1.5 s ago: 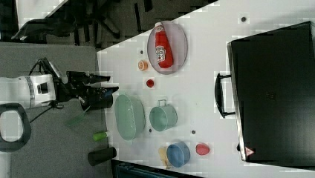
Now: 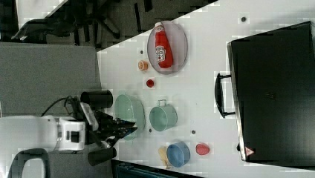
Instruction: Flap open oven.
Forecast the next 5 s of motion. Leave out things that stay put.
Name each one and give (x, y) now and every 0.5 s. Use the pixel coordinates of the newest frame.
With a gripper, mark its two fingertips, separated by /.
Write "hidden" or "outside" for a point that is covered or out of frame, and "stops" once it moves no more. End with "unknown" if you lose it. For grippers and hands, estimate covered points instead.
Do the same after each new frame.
oven door with black handle: (231, 95) (231, 95) (231, 95) (231, 95) (231, 95) (231, 95) (227, 95) (223, 94) stops
robot gripper: (137, 128)/(135, 123) (168, 112)/(165, 109) (199, 104)/(195, 103) (224, 101)/(219, 102) (232, 96)/(226, 98) (230, 93)/(224, 95) (223, 93)/(218, 94) (215, 93)/(211, 94) (212, 96)/(208, 97) stops

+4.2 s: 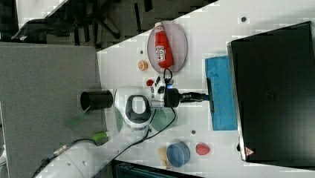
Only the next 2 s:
robot gripper: (211, 97)/(207, 98) (212, 98)/(208, 99) (201, 95)/(197, 95) (169, 84)/(166, 83) (150, 79)/(148, 76)

